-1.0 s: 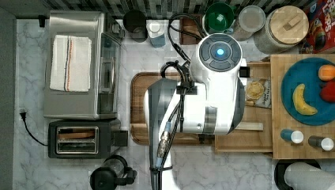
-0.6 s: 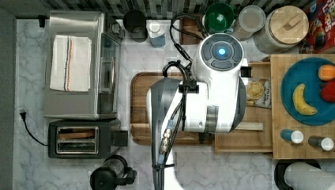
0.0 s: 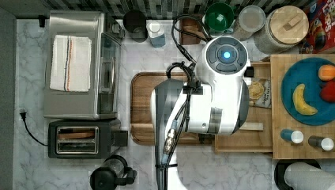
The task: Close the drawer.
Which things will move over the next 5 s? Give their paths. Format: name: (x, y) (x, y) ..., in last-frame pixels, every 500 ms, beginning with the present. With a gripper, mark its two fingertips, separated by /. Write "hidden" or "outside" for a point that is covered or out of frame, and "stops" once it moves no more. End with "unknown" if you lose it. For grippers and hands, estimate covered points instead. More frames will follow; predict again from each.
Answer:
wooden drawer: (245, 107) (245, 107) (245, 107) (245, 107) (245, 107) (245, 107) (245, 107) (248, 107) (253, 107) (271, 107) (292, 107)
bag of potato chips: (249, 92) (249, 92) (249, 92) (249, 92) (249, 92) (249, 92) (249, 92) (252, 92) (257, 92) (271, 92) hidden
pale wooden block: (248, 126) (248, 126) (248, 126) (248, 126) (248, 126) (248, 126) (248, 126) (252, 126) (256, 126) (270, 126) hidden
gripper: (207, 87)/(201, 82) (209, 99)/(187, 91) (195, 101)/(179, 98) (186, 98)/(182, 98) (185, 104)/(181, 103) (185, 112)/(181, 112) (192, 112)/(188, 113) (201, 109)/(198, 110) (207, 106)/(203, 106) (223, 102)/(219, 103) (245, 102)/(241, 103)

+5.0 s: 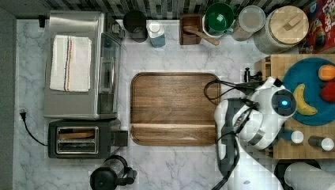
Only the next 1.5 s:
wooden drawer: (292, 107) (299, 107) stops
gripper: (245, 102)/(241, 103) (254, 102)/(250, 103) stops

